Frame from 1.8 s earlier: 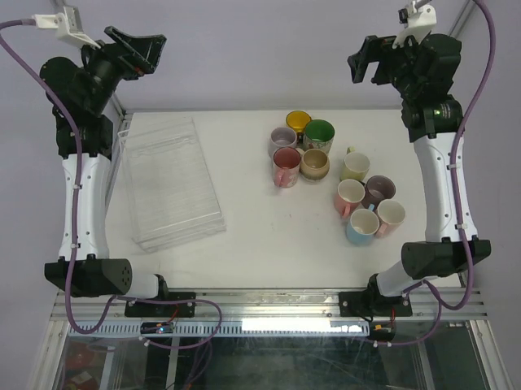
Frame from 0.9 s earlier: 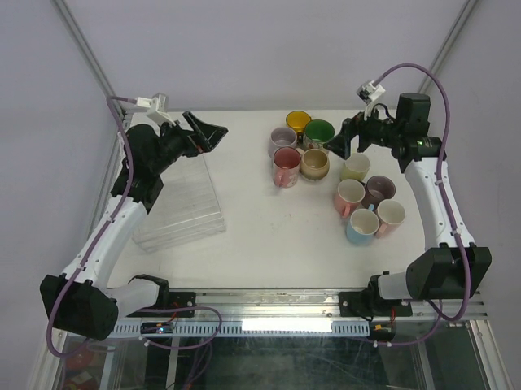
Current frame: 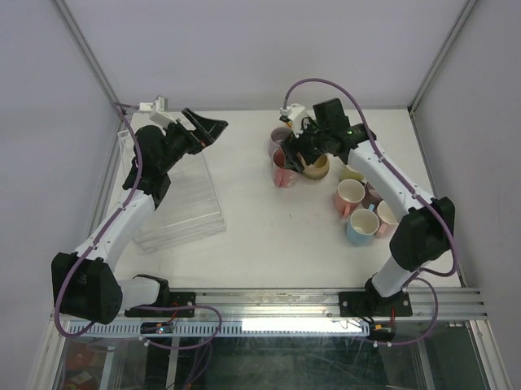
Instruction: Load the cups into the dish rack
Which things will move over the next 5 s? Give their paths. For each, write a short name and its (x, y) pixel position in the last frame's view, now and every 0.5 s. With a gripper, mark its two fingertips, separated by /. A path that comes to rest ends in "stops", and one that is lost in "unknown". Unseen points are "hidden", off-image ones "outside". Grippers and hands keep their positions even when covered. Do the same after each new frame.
pink patterned mug: (286, 167) (286, 167) (286, 167) (286, 167) (286, 167) (287, 168) (288, 168) (290, 165) (289, 129) (301, 83) (304, 72)
robot's left gripper: (210, 131)/(225, 122) (202, 136)/(217, 122) (202, 137)/(217, 123) (203, 138)/(217, 124) (205, 139)/(219, 124) (205, 139)/(219, 124) (208, 138)/(220, 124) (212, 135)/(223, 121) (220, 120)/(222, 106) (247, 116)/(242, 101) (286, 109)/(278, 91)
robot's right gripper: (286, 166)/(299, 152) (290, 155)/(299, 148) (290, 156)/(295, 151) (287, 157)/(293, 150) (290, 147)/(296, 139) (292, 156)/(295, 152) (293, 156)/(293, 155) (297, 153)/(297, 152) (304, 118)/(304, 118) (321, 74)/(322, 74) (325, 58)/(325, 58)

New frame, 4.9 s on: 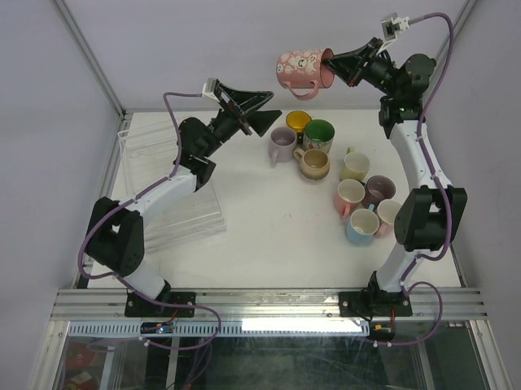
pink patterned mug: (304, 71) (302, 76) (299, 78) (301, 78) (303, 80) (294, 88) (261, 87) (236, 91) (209, 97) (179, 105) (168, 113)
robot's left gripper: (280, 110)/(272, 93) (310, 106)/(305, 91) (313, 99)/(307, 87) (313, 96)/(310, 90) (314, 96)/(313, 94) (306, 104)/(305, 102) (278, 104)/(277, 102) (255, 105)/(255, 103) (222, 110)/(222, 108) (190, 122)/(192, 120) (177, 130)/(179, 128)
robot's right gripper: (325, 58)/(326, 58) (321, 66)/(321, 66) (317, 68)/(317, 67) (319, 67)/(319, 66) (320, 67)/(321, 66) (311, 82)/(318, 73) (314, 88)/(321, 77) (314, 96)/(321, 86) (313, 103)/(321, 94) (311, 121)/(320, 113) (310, 128)/(320, 119)

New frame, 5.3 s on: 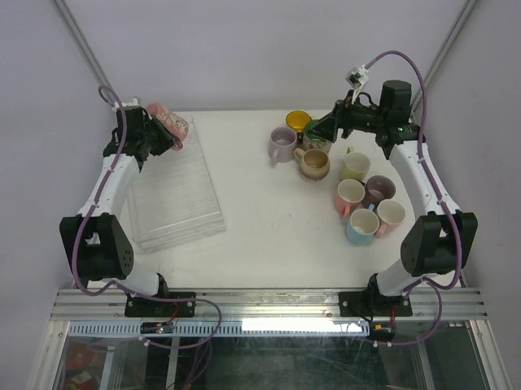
pink patterned mug: (168, 124) (171, 134) (180, 136) (182, 134) stops
robot's left gripper: (175, 141)/(177, 139) (178, 149)/(181, 148) (183, 154)/(186, 153) (186, 147)/(189, 146) (186, 149)/(189, 148) (185, 149)/(188, 148) (185, 152)/(188, 151) (185, 150)/(190, 148) (183, 147)/(194, 142) (178, 144)/(190, 139) (177, 148)/(177, 148)

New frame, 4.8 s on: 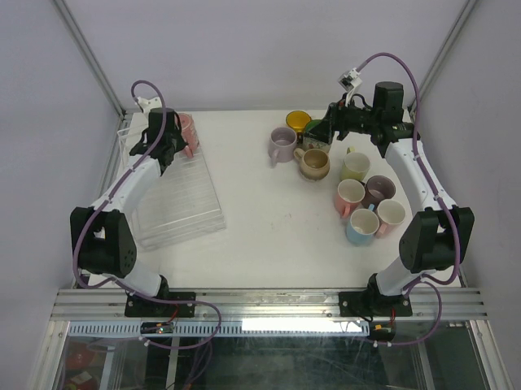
robot's left gripper: (177, 141)/(178, 141) (181, 159)/(182, 159) (187, 151)/(187, 151) (193, 148)/(194, 148) (186, 147)/(188, 146) (167, 132)/(182, 124) (157, 119)/(182, 107) (170, 124)/(191, 112) (173, 126)/(191, 112) stops
robot's right gripper: (305, 134)/(315, 126) (304, 134)/(314, 126) (304, 135)/(315, 126) (304, 135)/(315, 127) (305, 138)/(315, 128) (306, 140)/(317, 124) (307, 142)/(317, 124) (290, 142)/(298, 124) (285, 139)/(295, 124) (283, 141)/(288, 122) (278, 140)/(280, 121)

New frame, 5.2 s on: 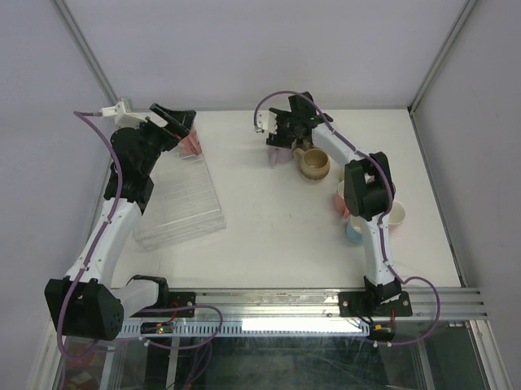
lilac mug: (282, 146) (274, 158) (268, 170) (268, 171) (268, 171) (268, 171) (268, 171) (268, 170) (273, 157) (287, 122) (304, 99)
robot's left gripper: (177, 125)/(193, 111) (177, 125)/(194, 112) (177, 125)/(194, 112) (175, 125)/(192, 112) (176, 128)/(192, 115) (176, 128)/(192, 114) (179, 126)/(193, 112) (184, 126)/(196, 112) (199, 125)/(207, 112) (230, 121)/(234, 111) (253, 123)/(255, 114)
robot's right gripper: (275, 143)/(276, 124) (269, 159)/(268, 142) (263, 170)/(263, 151) (260, 156)/(269, 139) (269, 157)/(281, 144) (273, 162)/(282, 154) (275, 159)/(280, 154) (277, 157)/(277, 157) (278, 149)/(279, 149) (300, 111)/(301, 111) (318, 90)/(319, 90)

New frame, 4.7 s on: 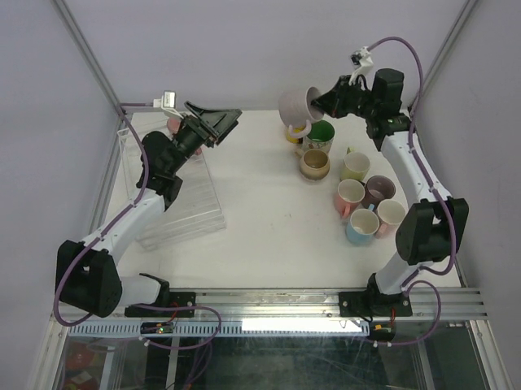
lilac mug: (300, 108) (307, 93) (309, 85) (301, 90) (297, 93) (297, 93) (287, 98) (255, 98) (223, 98) (199, 104) (180, 108)
robot's left gripper: (237, 120)/(240, 110) (262, 123)/(263, 114) (286, 124)/(284, 114) (301, 115)/(298, 105) (312, 119)/(310, 113) (312, 117)/(311, 115) (303, 122)/(303, 121) (270, 120)/(270, 119) (238, 121)/(239, 120) (215, 127)/(217, 126) (195, 131)/(197, 129)
robot's right gripper: (312, 102)/(313, 101) (319, 87)/(319, 87) (320, 77)/(320, 77) (311, 82)/(312, 82) (304, 86)/(305, 86) (306, 84)/(307, 84) (295, 95)/(301, 88) (294, 106)/(299, 91) (296, 116)/(302, 100) (296, 124)/(304, 108) (296, 127)/(304, 111)

